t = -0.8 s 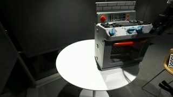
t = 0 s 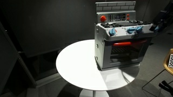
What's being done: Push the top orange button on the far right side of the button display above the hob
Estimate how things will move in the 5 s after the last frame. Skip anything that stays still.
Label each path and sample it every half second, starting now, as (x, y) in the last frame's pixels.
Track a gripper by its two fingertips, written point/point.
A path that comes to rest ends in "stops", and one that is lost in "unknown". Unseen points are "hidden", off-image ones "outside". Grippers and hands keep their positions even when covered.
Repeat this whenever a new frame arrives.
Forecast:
black robot gripper: (150, 30)/(159, 32) (149, 20)/(158, 21) (147, 10)/(157, 11) (139, 12)/(149, 11) (134, 13)/(143, 12) (130, 15)/(140, 14) (129, 15)/(139, 15) (128, 16)/(139, 16) (133, 14)/(144, 14) (143, 12)/(155, 13) (154, 13)/(168, 13)

